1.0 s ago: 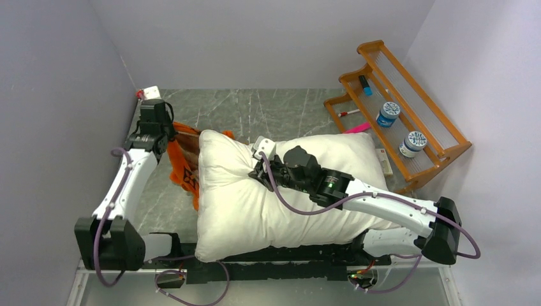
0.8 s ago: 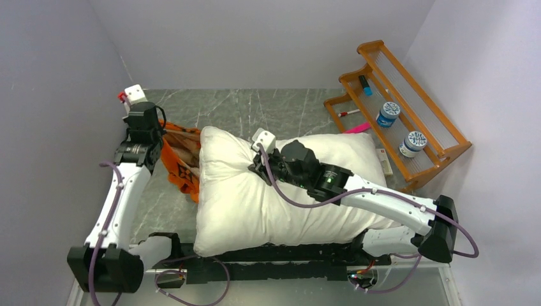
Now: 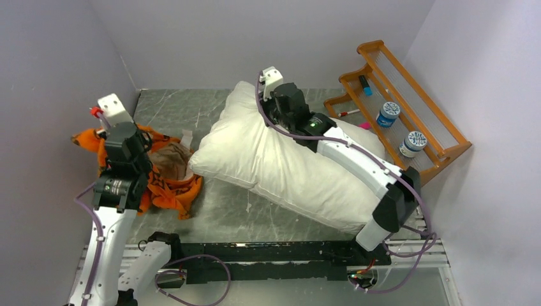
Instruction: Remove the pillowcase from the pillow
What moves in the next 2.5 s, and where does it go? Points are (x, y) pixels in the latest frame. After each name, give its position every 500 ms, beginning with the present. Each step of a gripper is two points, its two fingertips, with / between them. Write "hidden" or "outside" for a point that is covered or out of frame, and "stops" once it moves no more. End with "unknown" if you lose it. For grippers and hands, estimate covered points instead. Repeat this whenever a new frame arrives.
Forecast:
orange patterned pillowcase: (152, 169) (180, 182) (173, 186) (179, 185) stops
robot's left gripper: (126, 127)/(127, 127) (184, 166)/(184, 166) (192, 176)/(196, 174) (195, 174)/(212, 171) (164, 154)/(189, 152) (134, 163)/(164, 158)
robot's right gripper: (261, 109)/(261, 109) (255, 114)/(256, 114) (281, 96)/(281, 96) (272, 110)/(288, 107) (304, 119)/(330, 114) (338, 148)/(367, 143)

